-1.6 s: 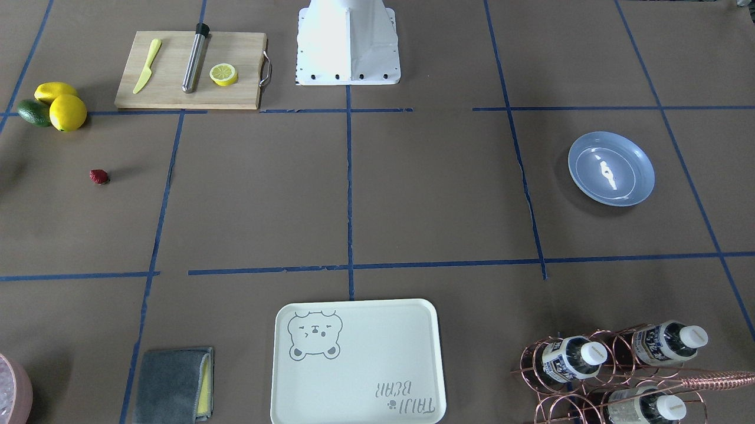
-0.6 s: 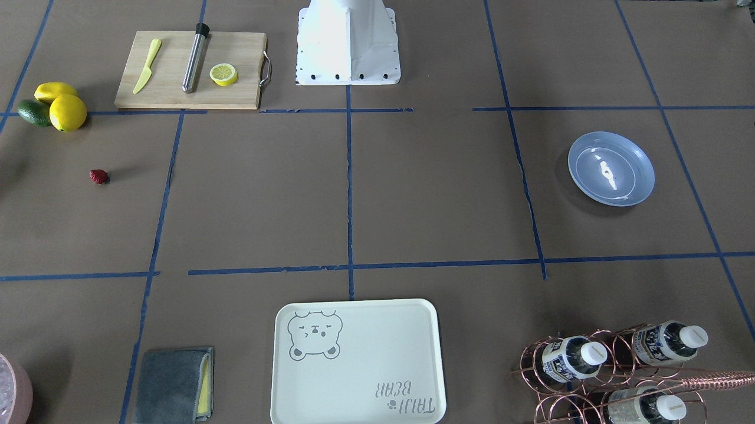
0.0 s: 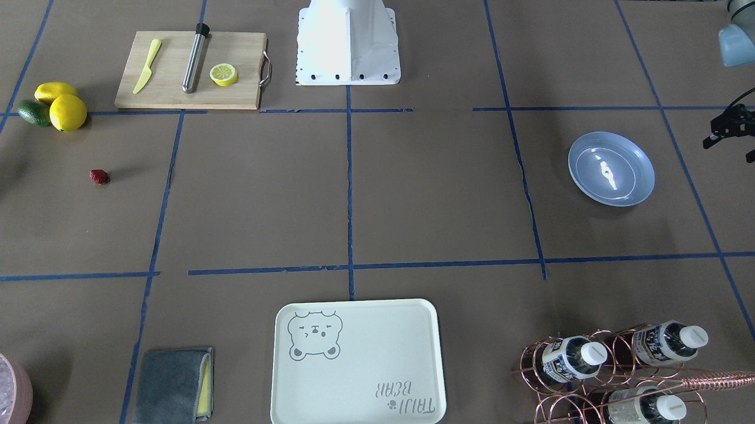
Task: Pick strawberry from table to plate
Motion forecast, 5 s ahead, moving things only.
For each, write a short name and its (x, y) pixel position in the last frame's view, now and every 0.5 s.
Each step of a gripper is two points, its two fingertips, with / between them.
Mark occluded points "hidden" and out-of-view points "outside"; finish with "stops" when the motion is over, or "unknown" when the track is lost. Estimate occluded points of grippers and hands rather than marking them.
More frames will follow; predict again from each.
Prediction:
blue plate: (611, 168) (608, 169) (605, 169) (592, 170) (493, 171) (394, 172) (358, 173) (339, 174) (346, 177) stops
robot's left gripper: (742, 160)/(703, 147) (687, 183)/(653, 171) (663, 187)/(633, 175) (637, 181)/(635, 180) (576, 185)/(574, 184) (435, 175)/(433, 175) (379, 173)/(377, 173) (380, 174)/(379, 174) (388, 176)/(386, 176) (395, 177)/(381, 175) (401, 176)/(375, 172)
robot's right gripper: outside outside outside outside (1, 136)/outside (54, 139)/(13, 154) (66, 137)/(27, 150) (66, 136)/(27, 150) (71, 138)/(32, 152) (98, 148)/(57, 158) (115, 158)/(73, 164)

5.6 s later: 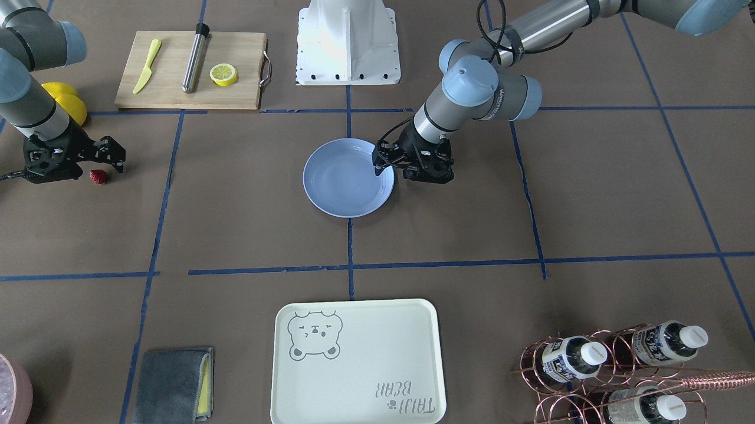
red strawberry: (99, 177) (123, 172) (146, 167) (205, 163) (315, 160) (351, 164) (349, 171) (348, 178) stops
robot's left gripper: (401, 176)/(375, 173) (401, 175)/(374, 172) (399, 173)/(373, 169) (419, 163)/(393, 159) (483, 169)/(456, 162) (497, 169)/(469, 162) (497, 170)/(468, 162) (502, 171)/(473, 162) (587, 183)/(556, 171) (735, 190)/(690, 175) outside
robot's right gripper: (120, 170)/(79, 176) (116, 175)/(85, 179) (119, 171)/(104, 173) (232, 158)/(219, 160) (346, 160)/(334, 160) (361, 172)/(348, 171) (356, 181)/(342, 179) (366, 172)/(330, 168) (258, 161)/(218, 159) (57, 171)/(6, 175) outside

